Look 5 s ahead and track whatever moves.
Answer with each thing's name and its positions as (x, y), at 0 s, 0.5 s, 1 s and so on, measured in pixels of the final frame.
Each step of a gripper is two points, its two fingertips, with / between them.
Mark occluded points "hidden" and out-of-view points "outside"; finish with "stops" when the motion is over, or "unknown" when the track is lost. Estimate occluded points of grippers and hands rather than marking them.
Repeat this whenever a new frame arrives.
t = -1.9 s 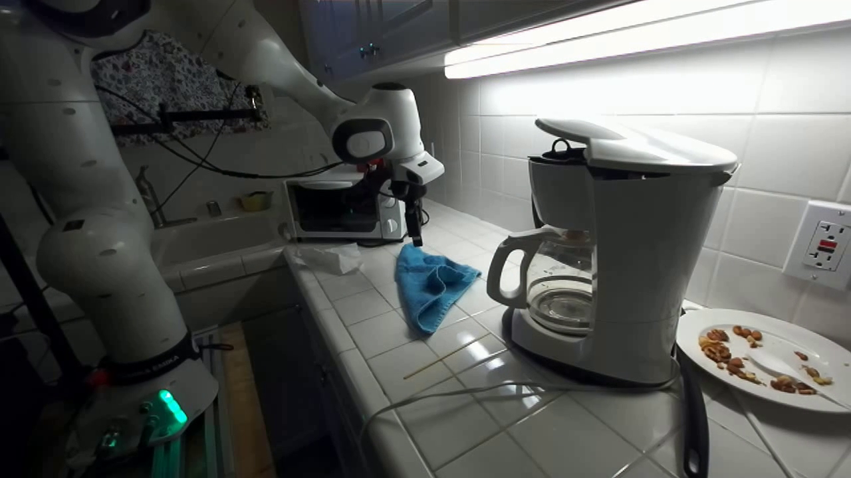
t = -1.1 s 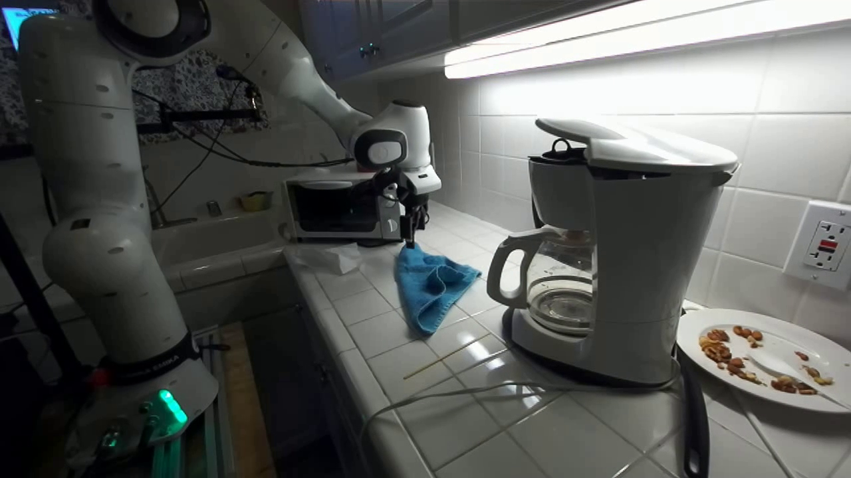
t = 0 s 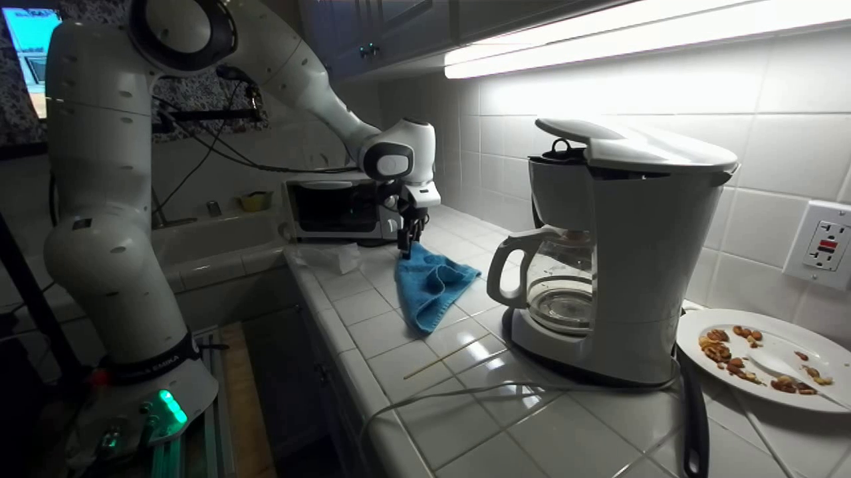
blue towel: (432, 285) (432, 283) (434, 278) (438, 282) (441, 288) (444, 293) (447, 299) (451, 304) (454, 311) (460, 325) (466, 336)
thin wooden stick: (447, 356) (447, 356) (447, 356) (447, 356) (447, 356) (447, 356) (456, 363) (465, 371) (474, 382) (472, 387) (469, 389)
gripper: (406, 259)/(415, 247) (412, 254)/(414, 251) (418, 242)/(418, 241) (416, 240)/(417, 239) (418, 245)/(418, 244) (416, 247)/(416, 246) (419, 244)/(419, 242) (425, 244)/(426, 242) (422, 261)/(423, 259) (422, 279)/(424, 277) (434, 293)/(435, 290)

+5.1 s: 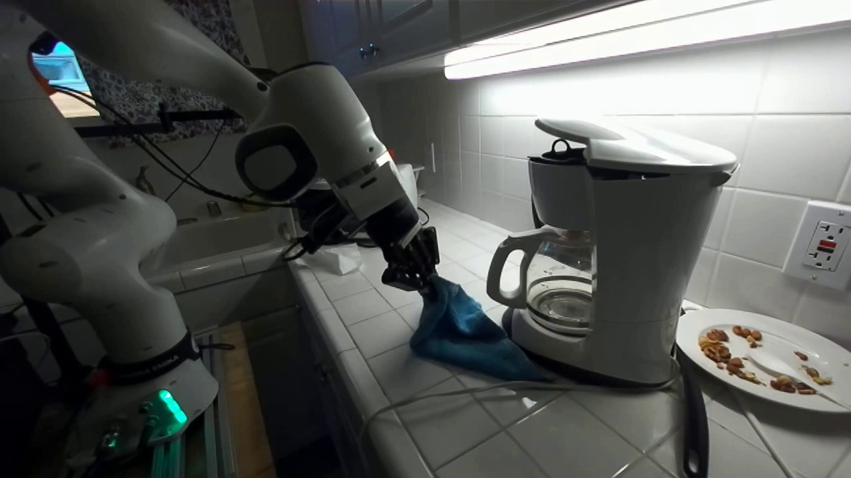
blue towel: (468, 339) (472, 345) (476, 349) (476, 348) (475, 345) (473, 345) (472, 345) (471, 343) (467, 334) (458, 320) (448, 303)
gripper: (437, 299)/(439, 297) (454, 330)/(456, 327) (473, 352)/(481, 339) (476, 353)/(497, 315) (441, 354)/(469, 309) (431, 347)/(457, 305) (432, 325)/(444, 302) (437, 318)/(438, 315) (439, 304)/(440, 301) (430, 300)/(431, 297) (424, 286)/(425, 284)

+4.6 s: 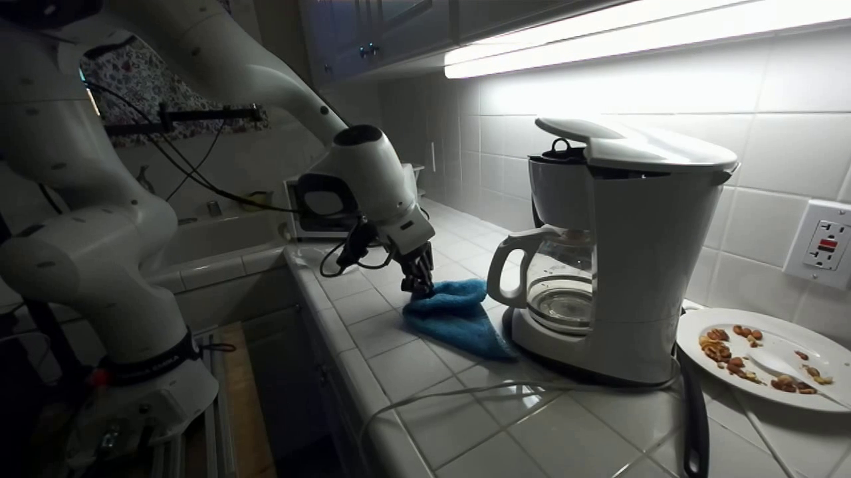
blue towel: (456, 317) (446, 299) (438, 290) (431, 284) stops
gripper: (430, 297)/(430, 295) (422, 283)/(423, 281) (409, 271)/(409, 270) (399, 268)/(400, 257) (403, 262)/(407, 238) (416, 264)/(421, 237) (428, 271)/(432, 244) (440, 283)/(442, 256) (452, 290)/(452, 263) (459, 291)/(458, 264) (459, 291)/(458, 265)

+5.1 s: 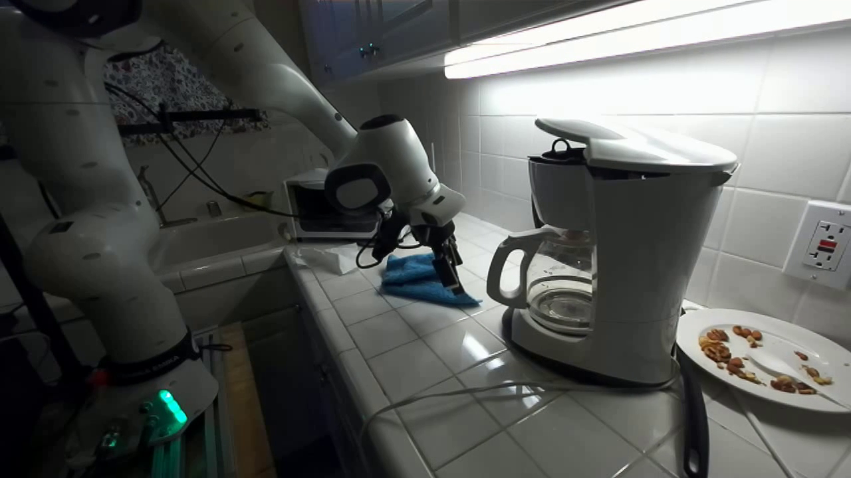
blue towel: (425, 280) (425, 281) (425, 281) (426, 276) (429, 270) (419, 261) (408, 259) (400, 260) (391, 262) (386, 264) (383, 264)
gripper: (459, 292)/(458, 266) (462, 301)/(462, 274) (464, 302)/(464, 286) (462, 283)/(462, 282) (463, 256)/(463, 255) (439, 232)/(438, 231) (419, 232)/(419, 232) (413, 238)/(413, 237) (406, 246)/(406, 245) (401, 257)/(400, 256) (403, 259)/(401, 246)

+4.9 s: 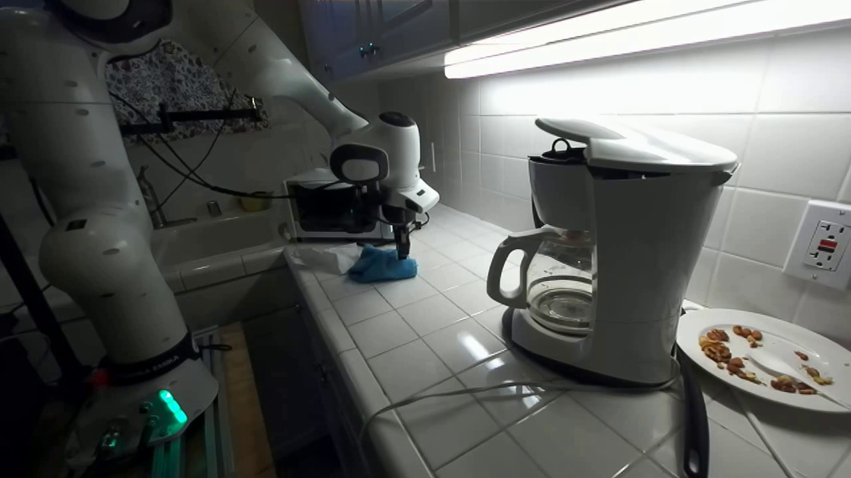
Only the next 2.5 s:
gripper: (402, 260)/(400, 251) (407, 249)/(403, 228) (403, 238)/(398, 217) (384, 226)/(377, 207) (374, 221)/(366, 203) (371, 220)/(363, 202)

